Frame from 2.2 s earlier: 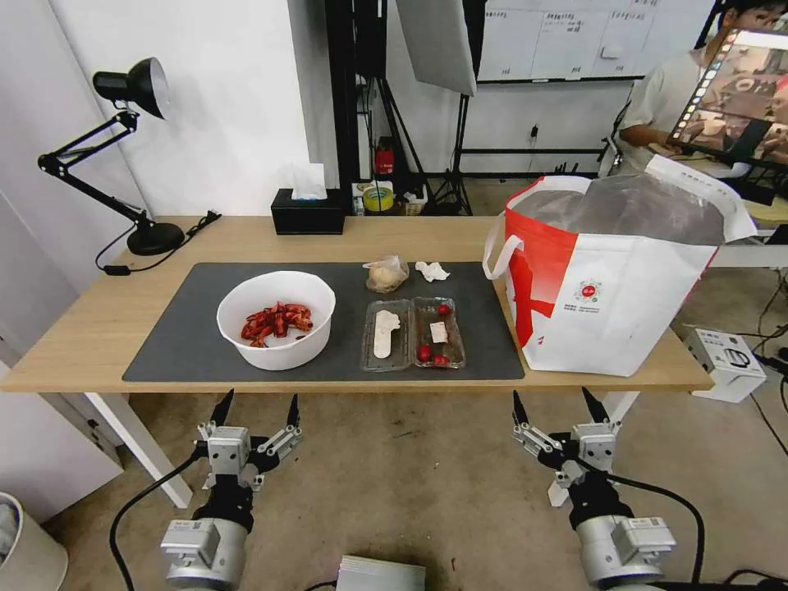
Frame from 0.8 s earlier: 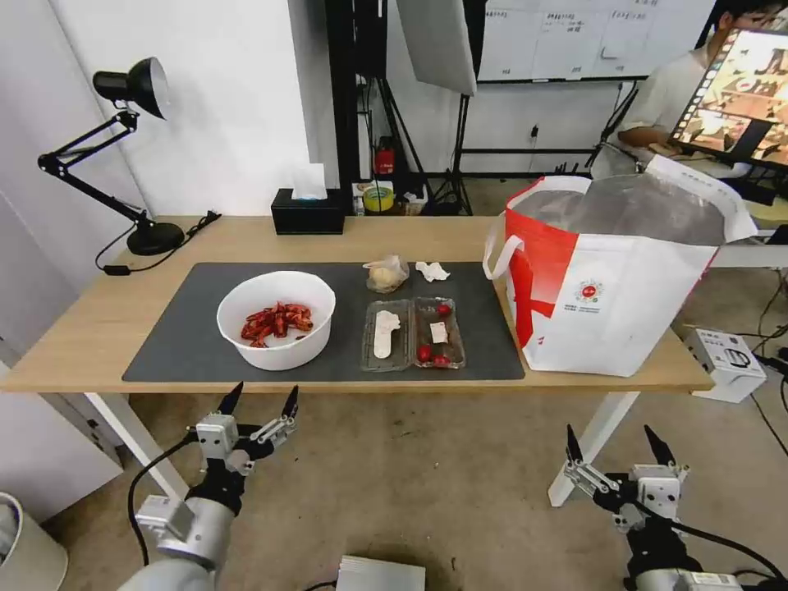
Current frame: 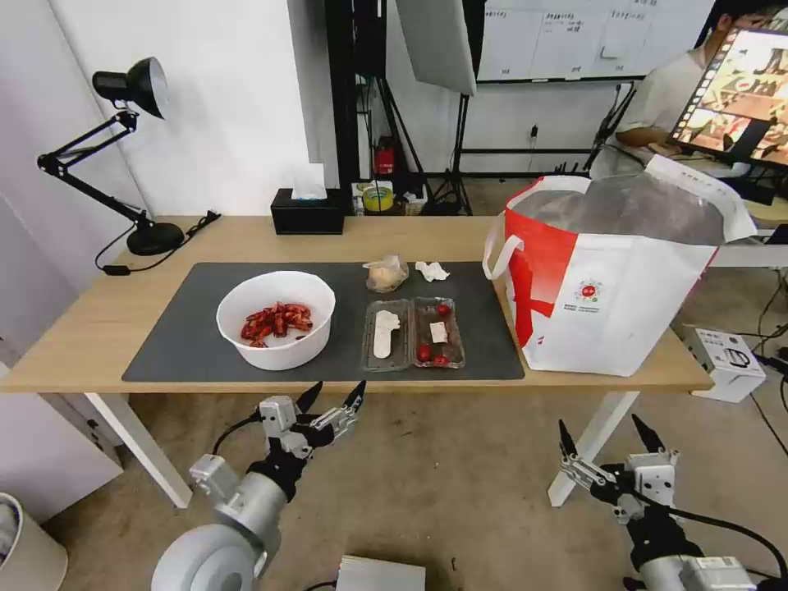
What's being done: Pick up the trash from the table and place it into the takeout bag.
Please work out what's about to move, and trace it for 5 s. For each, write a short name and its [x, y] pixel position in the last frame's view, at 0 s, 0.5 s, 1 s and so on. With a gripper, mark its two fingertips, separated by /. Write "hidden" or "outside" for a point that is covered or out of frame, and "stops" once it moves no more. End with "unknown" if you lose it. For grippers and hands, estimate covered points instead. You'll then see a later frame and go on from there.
clear plastic clamshell box: [414, 334] [414, 334] [414, 334] [414, 334] [414, 334] [414, 334] [412, 333] [409, 331] [417, 328] [430, 328] [433, 330]
robot's left gripper: [319, 385]/[364, 383] [346, 392]/[379, 375] [380, 383]/[404, 353] [388, 381]/[408, 346] [408, 376]/[427, 339] [415, 376]/[435, 339] [406, 372]/[426, 336] [389, 364]/[410, 328] [387, 350]/[408, 315] [406, 334]/[430, 300] [411, 320]/[436, 302]
robot's right gripper: [635, 421]/[562, 425] [630, 427]/[559, 439] [631, 435]/[560, 448] [633, 437]/[562, 450] [640, 445]/[568, 456] [642, 448]/[569, 458] [643, 448]/[570, 457] [642, 448]/[570, 457] [641, 444]/[569, 453] [644, 439]/[572, 446] [633, 423]/[565, 426]

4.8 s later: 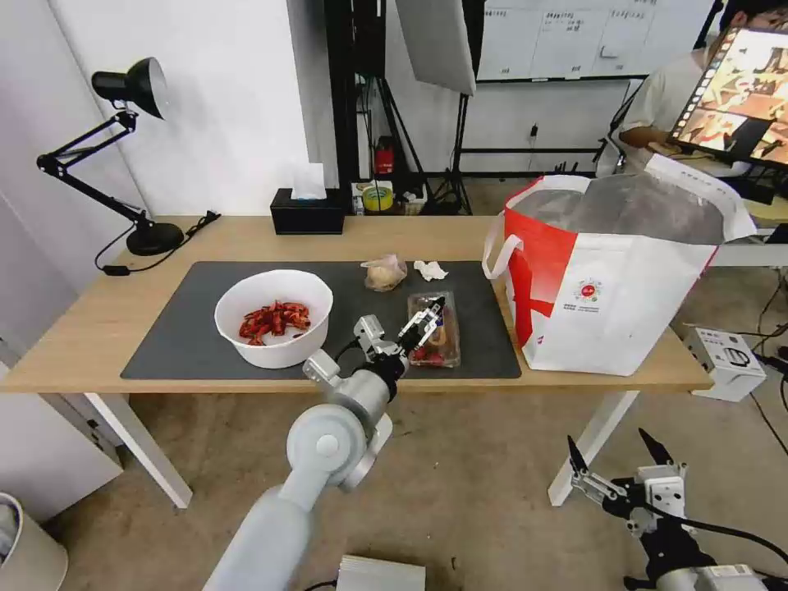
robot's left gripper: [417, 329]/[443, 298] [421, 310]/[439, 305] [435, 327]/[435, 327] [451, 332]/[451, 332] [420, 333]/[421, 333] [418, 342]/[419, 342] [420, 345]/[420, 345] stops
robot's right gripper: [642, 435]/[571, 441] [618, 398]/[557, 395] [586, 365]/[540, 352] [571, 343]/[531, 325] [541, 332]/[504, 314] [509, 327]/[475, 308] [481, 325]/[450, 304] [464, 329]/[434, 308] [459, 330]/[429, 309] [446, 328]/[432, 318] [441, 324]/[441, 324]

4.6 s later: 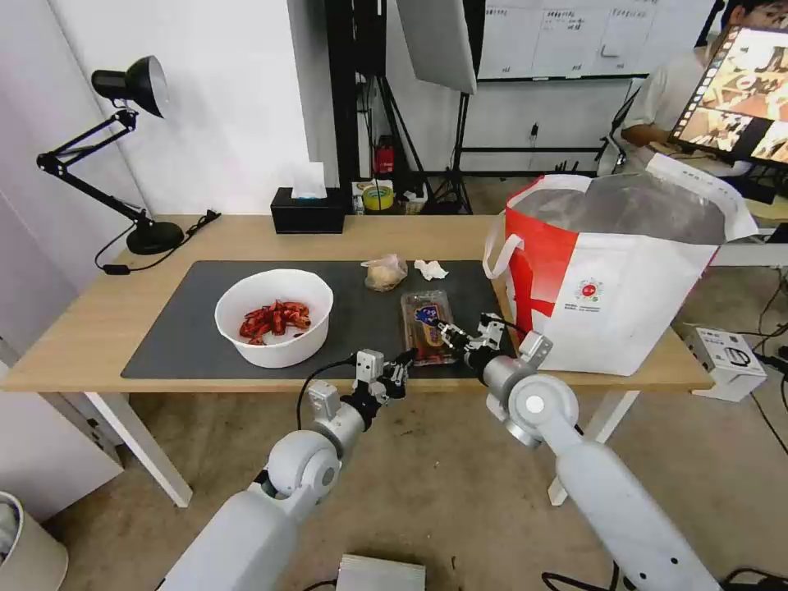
clear plastic clamshell box: [428, 328] [429, 328] [431, 328] [434, 327] [442, 318] [472, 278] [501, 237] [555, 208] [615, 182] [662, 168] [654, 196]
robot's left gripper: [417, 350]/[417, 350] [415, 350]/[416, 350] [405, 343]/[413, 345] [370, 332]/[400, 334] [306, 347]/[348, 344] [276, 351]/[320, 346] [269, 361]/[314, 357] [264, 363]/[309, 359] [249, 363]/[296, 360] [231, 366]/[282, 366] [222, 371]/[277, 374]
robot's right gripper: [444, 328]/[435, 322] [441, 324]/[441, 324] [441, 324]/[441, 324] [443, 319]/[443, 319] [449, 313]/[449, 312] [463, 289]/[463, 289] [515, 229]/[514, 229] [587, 158]/[587, 158] [670, 136]/[670, 135] [687, 160]/[687, 160] [668, 191]/[668, 191]

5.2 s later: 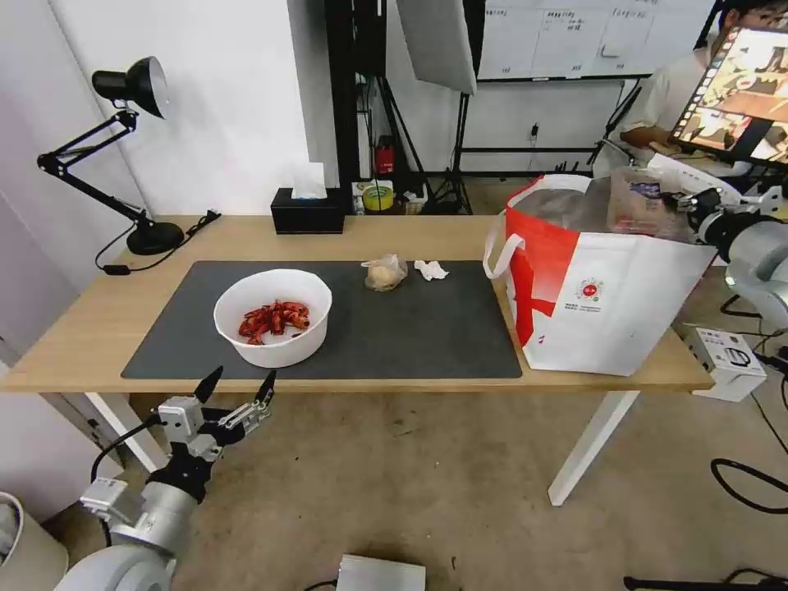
robot's left gripper: [219, 371]/[274, 373] [209, 371]/[266, 373] [198, 368]/[257, 368] [186, 371]/[247, 371] [188, 374]/[249, 374] [190, 377]/[250, 376] [196, 381]/[256, 381] [206, 386]/[266, 387] [228, 398]/[288, 402] [249, 406]/[308, 409] [244, 405]/[303, 409]
robot's right gripper: [666, 195]/[666, 195] [664, 206]/[660, 184] [667, 165]/[650, 124] [621, 184]/[575, 176] [597, 241]/[542, 247] [604, 303]/[545, 308] [594, 353]/[534, 356] [568, 371]/[508, 377] [555, 379]/[497, 386] [537, 386]/[479, 397] [534, 388]/[477, 398]

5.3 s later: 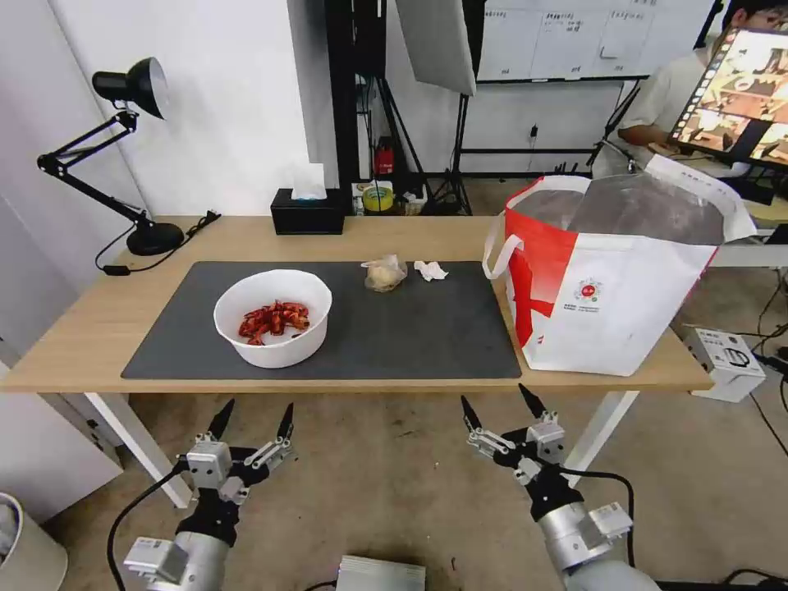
robot's left gripper: [231, 404]/[292, 407] [233, 399]/[295, 403] [236, 399]/[298, 404] [234, 399]/[296, 403] [234, 388]/[295, 390] [235, 383]/[294, 384] [236, 385]/[294, 386] [233, 389]/[290, 389] [239, 390]/[295, 391] [246, 390]/[301, 391] [248, 393]/[303, 394]
robot's right gripper: [521, 388]/[466, 400] [490, 355]/[442, 374] [471, 314]/[426, 331] [445, 272]/[402, 283] [441, 251]/[399, 257] [447, 246]/[406, 246] [455, 254]/[414, 253] [456, 265]/[417, 265] [453, 269]/[423, 269] [440, 269]/[432, 269] [440, 264]/[440, 264]

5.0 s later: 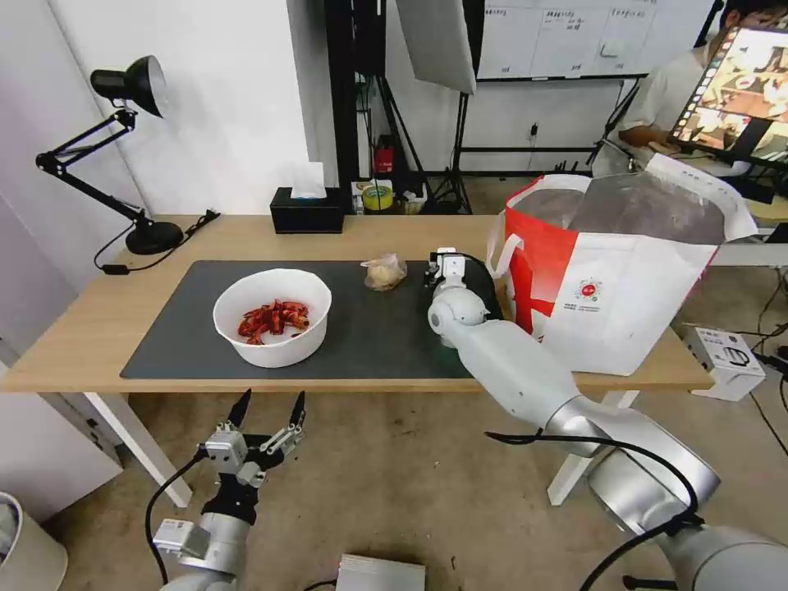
crumpled white tissue: hidden [421, 253] [428, 253] [484, 229] [562, 186] [640, 143] [640, 162] [639, 182] [639, 193] hidden hidden
robot's right gripper: [440, 264]/[440, 264] [422, 255]/[421, 255] [421, 247]/[421, 247] [479, 285]/[479, 285] [546, 251]/[546, 251] [651, 140]/[651, 140] [696, 127]/[696, 127] [660, 188]/[651, 190] [669, 192]/[625, 201] [673, 168]/[613, 178] [615, 145]/[555, 163]

